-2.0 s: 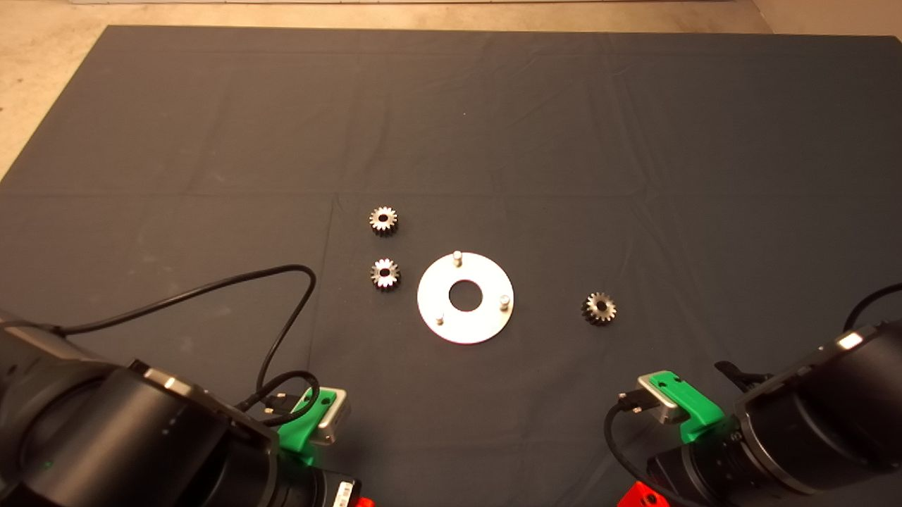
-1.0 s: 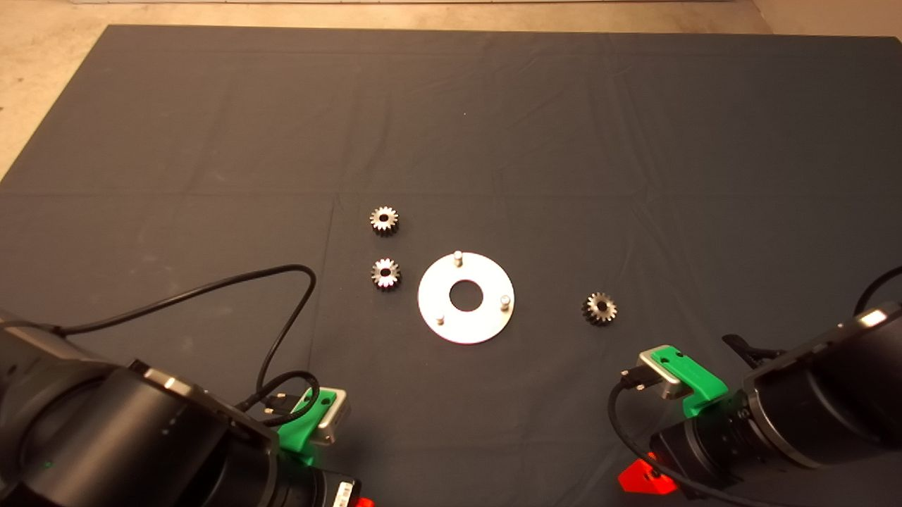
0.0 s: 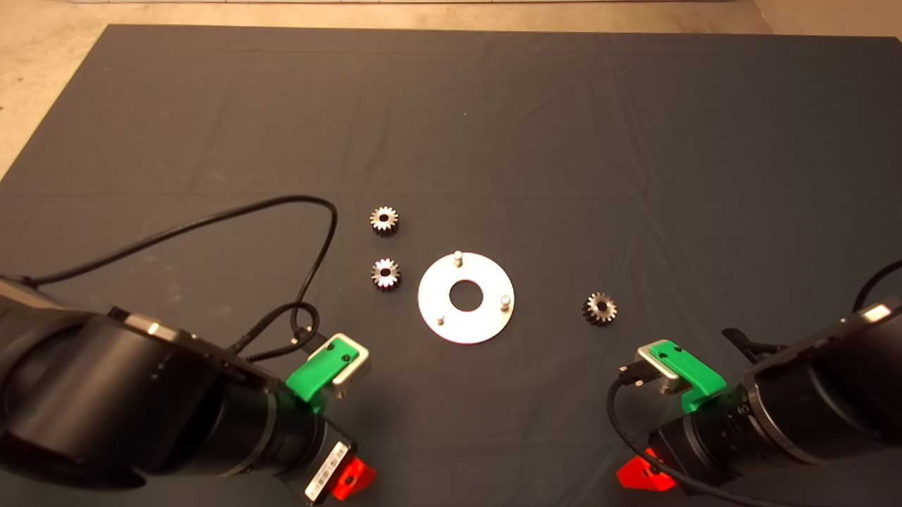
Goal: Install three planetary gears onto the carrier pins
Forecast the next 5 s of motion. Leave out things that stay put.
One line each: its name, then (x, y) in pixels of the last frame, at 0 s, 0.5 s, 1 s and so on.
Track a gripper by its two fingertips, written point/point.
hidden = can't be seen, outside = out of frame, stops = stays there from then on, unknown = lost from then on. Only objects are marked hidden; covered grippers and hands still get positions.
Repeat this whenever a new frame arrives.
robot's left gripper: (302, 430)/(364, 477) (310, 367)/(362, 416) (326, 323)/(373, 367) (326, 293)/(373, 333) (332, 275)/(379, 309) (344, 261)/(391, 291) (354, 254)/(401, 282) (363, 267)/(409, 294) (362, 265)/(407, 290) (364, 266)/(402, 288) (365, 265)/(397, 284)
robot's right gripper: (627, 478)/(690, 448) (624, 486)/(687, 454) (623, 492)/(686, 459) (623, 497)/(686, 464) (623, 503)/(686, 469) (624, 503)/(687, 470) (628, 502)/(690, 469) (634, 500)/(695, 467) stops

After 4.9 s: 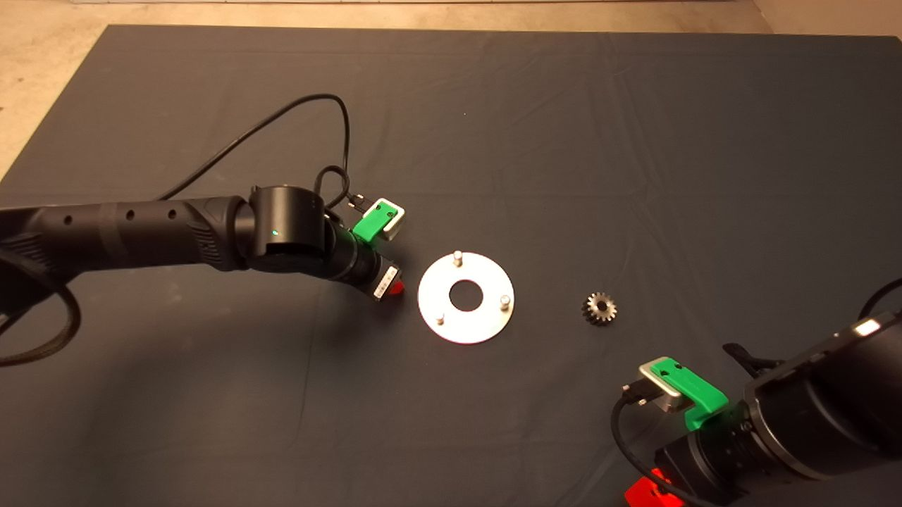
small metal gear: hidden hidden hidden hidden hidden (374, 304) (393, 307) (413, 309) (428, 309) (428, 301) (428, 293)
robot's left gripper: (365, 265)/(398, 285) (366, 265)/(393, 281) (371, 266)/(392, 279) (372, 267)/(390, 278) (373, 268)/(388, 278) (367, 301)/(382, 313) (362, 314)/(377, 327) (404, 318)/(420, 333) (418, 308)/(434, 321) (422, 297)/(438, 310) (421, 293)/(438, 306)

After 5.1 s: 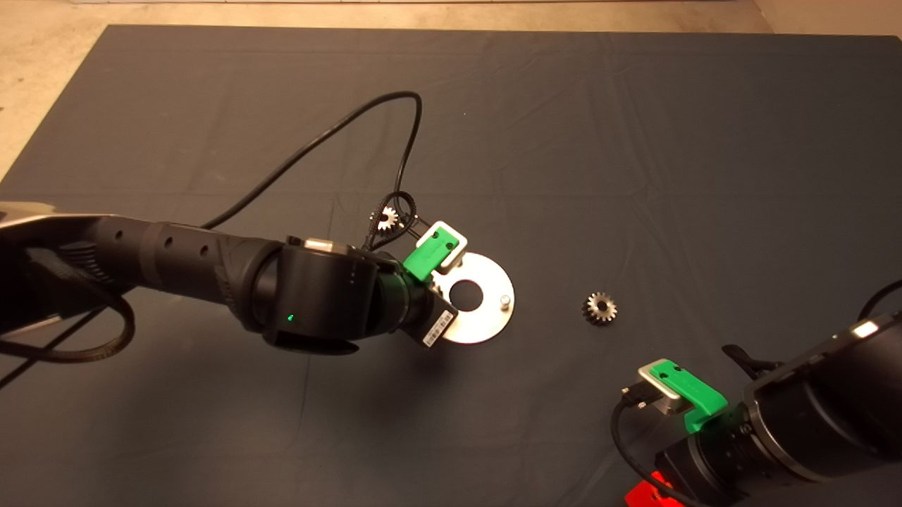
small metal gear: (430, 293) (444, 307) (444, 307) (442, 304) (442, 303) (443, 304) (444, 305) (442, 306) (439, 306) (436, 307) (431, 309)
robot's left gripper: (422, 294)/(439, 306) (437, 303)/(454, 316) (437, 305)/(454, 318) (436, 308)/(453, 320) (432, 302)/(448, 314) (433, 303)/(449, 315) (434, 303)/(450, 315) (440, 307)/(456, 319) (438, 307)/(453, 320) (428, 303)/(443, 316) (419, 306)/(434, 318)

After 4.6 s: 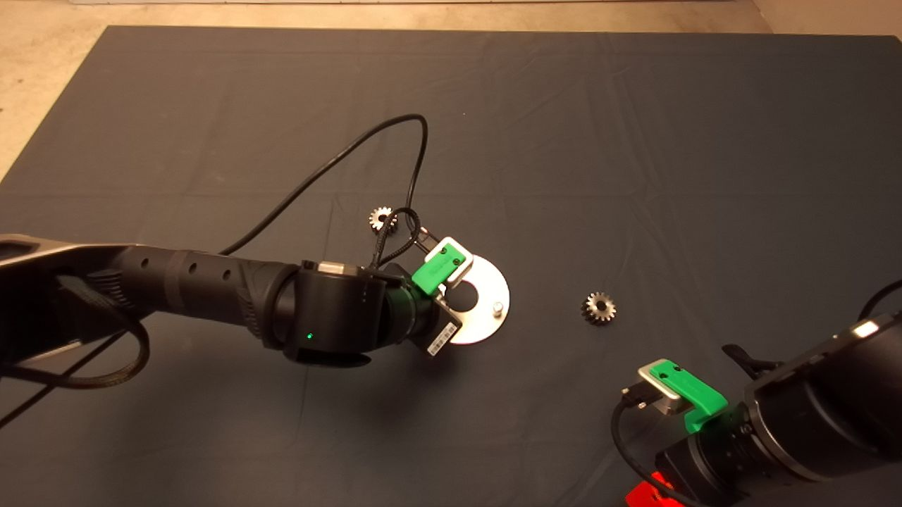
robot's left gripper: (426, 302)/(441, 315) (417, 306)/(432, 318) (417, 307)/(432, 320) (433, 310)/(447, 324) (431, 310)/(446, 323) (430, 309)/(446, 324) (427, 307)/(448, 325) (417, 307)/(448, 332) (382, 291)/(413, 314) (357, 267)/(387, 286) (359, 240)/(389, 258)

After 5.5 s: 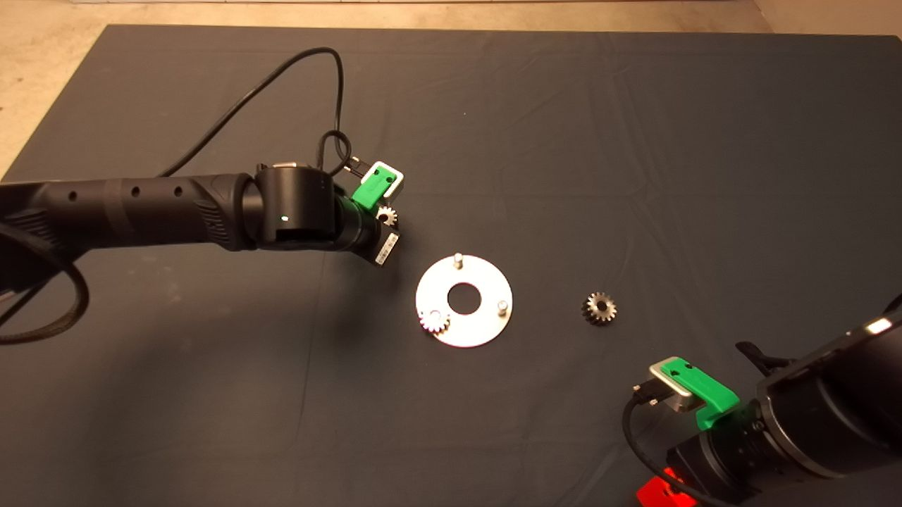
small metal gear: (383, 220) (383, 220) hidden hidden hidden hidden hidden hidden hidden (402, 261) hidden
robot's left gripper: (361, 228)/(391, 245) (365, 223)/(394, 238) (372, 219)/(400, 234) (371, 217)/(398, 231) (375, 215)/(396, 226) (375, 216)/(393, 225) (370, 216)/(386, 223) (372, 217)/(386, 223) (373, 218)/(384, 224) (375, 244)/(386, 251) (400, 256)/(411, 265)
robot's right gripper: (647, 499)/(707, 465) (647, 499)/(707, 465) (647, 499)/(707, 465) (647, 499)/(707, 465) (647, 499)/(707, 465) (647, 499)/(707, 465) (647, 499)/(707, 465) (699, 482)/(764, 457) (720, 477)/(787, 453) (717, 468)/(784, 444) (718, 466)/(784, 441)

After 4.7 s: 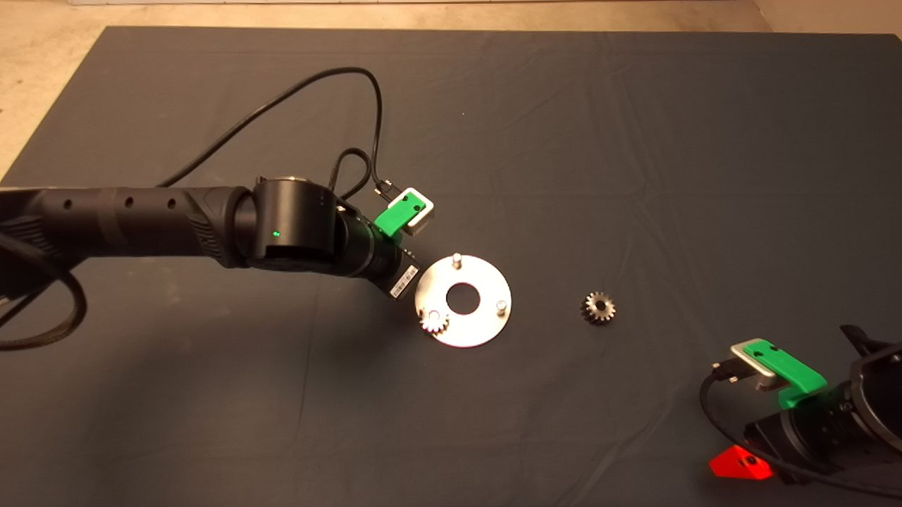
robot's left gripper: (397, 260)/(408, 269) (411, 248)/(422, 257) (443, 254)/(455, 263) (440, 249)/(452, 257) (459, 246)/(470, 255) (461, 242)/(473, 250) (463, 253)/(474, 261) (461, 249)/(472, 257) stops
robot's right gripper: (718, 467)/(784, 443) (720, 465)/(786, 441) (719, 465)/(785, 440) (719, 464)/(785, 440) (721, 464)/(787, 440) (726, 464)/(793, 441) (732, 464)/(800, 442) (741, 464)/(810, 443) (747, 466)/(816, 443) stops

